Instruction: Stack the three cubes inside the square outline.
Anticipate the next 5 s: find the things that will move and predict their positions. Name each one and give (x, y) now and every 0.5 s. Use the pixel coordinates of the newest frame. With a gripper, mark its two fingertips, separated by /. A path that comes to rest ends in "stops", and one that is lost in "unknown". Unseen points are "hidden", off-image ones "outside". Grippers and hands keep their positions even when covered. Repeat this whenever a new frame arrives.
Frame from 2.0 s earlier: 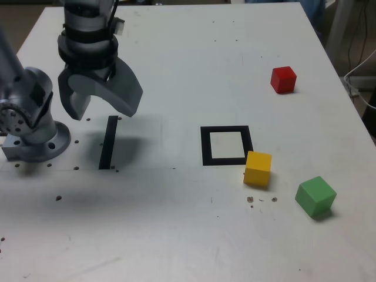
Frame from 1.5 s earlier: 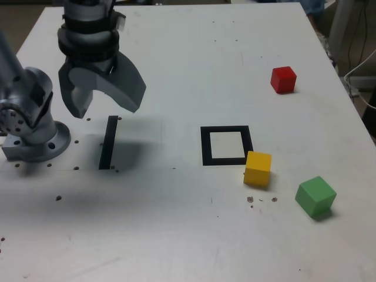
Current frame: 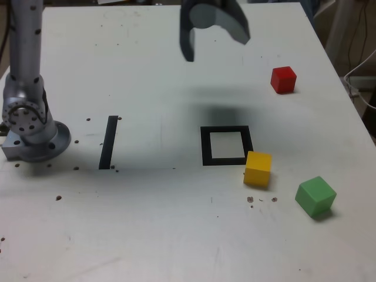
red cube: (283, 80) (283, 80) (283, 80) (283, 80) (283, 80) (284, 80) (284, 81) (280, 79) (261, 70) (234, 81) (218, 105)
gripper: (245, 58)/(195, 55) (286, 49)/(237, 49) (302, 56)/(255, 57) (311, 70)/(267, 71) (305, 80)/(268, 79) (303, 81)/(273, 82) (291, 84)/(275, 85) (282, 85)/(273, 85) (263, 68)/(254, 68) (237, 86)/(228, 86) (220, 109)/(210, 109)

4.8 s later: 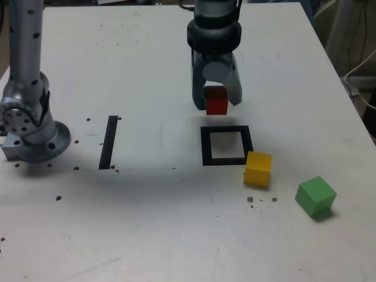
red cube: (216, 100) (220, 111) (223, 121) (224, 128) (223, 133) (223, 135) stops
gripper: (220, 103)/(211, 103) (219, 117)/(209, 117) (226, 124)/(216, 124) (229, 130)/(219, 130) (231, 136)/(216, 136) (257, 136)/(214, 136) (256, 135)/(206, 134) (258, 126)/(204, 125) (280, 140)/(220, 133) (284, 172)/(228, 160) (286, 185)/(237, 172)

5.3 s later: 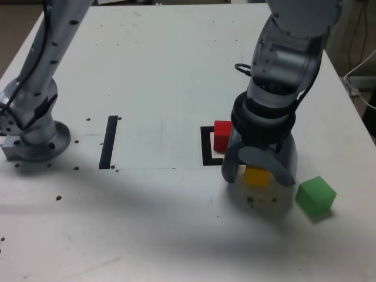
yellow cube: (257, 169) (257, 169) (248, 169) (239, 161) (224, 118) (224, 105) (224, 113) (224, 117) stops
gripper: (284, 186)/(237, 173) (274, 184)/(239, 174) (260, 183)/(235, 175) (243, 173)/(230, 169) (230, 129)/(216, 126) (228, 116)/(215, 114) (226, 126)/(214, 124) (230, 129)/(216, 127) (252, 134)/(215, 128) (258, 136)/(207, 126) (263, 123)/(209, 115)

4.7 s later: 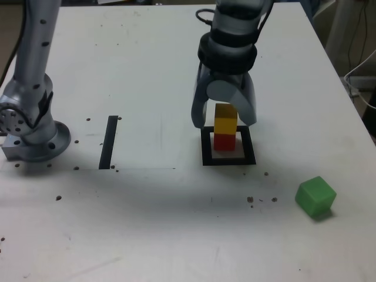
green cube: (316, 197) (316, 197) (316, 197) (316, 197) (316, 197) (313, 196) (304, 191) (291, 182) (273, 139) (239, 97) (221, 88)
gripper: (255, 129)/(203, 120) (279, 121)/(220, 112) (333, 148)/(268, 126) (329, 202)/(280, 159) (337, 227)/(295, 184) (329, 214)/(298, 184) (310, 198)/(292, 181) (298, 191)/(289, 183) (283, 146)/(273, 140) (236, 96)/(225, 94) (222, 95)/(211, 93)

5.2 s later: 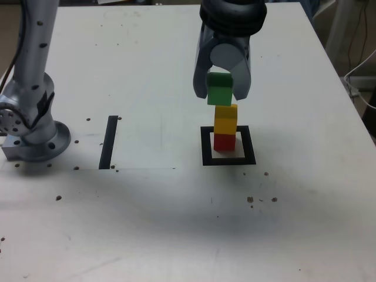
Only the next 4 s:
green cube: (220, 89) (222, 94) (221, 99) (225, 99) (227, 104) stops
gripper: (222, 93)/(211, 91) (223, 99)/(212, 96) (223, 103)/(211, 101) (230, 103)/(216, 100) (248, 113)/(216, 105) (263, 111)/(210, 98) (256, 100)/(201, 88) (228, 91)/(172, 78) (184, 93)/(130, 78)

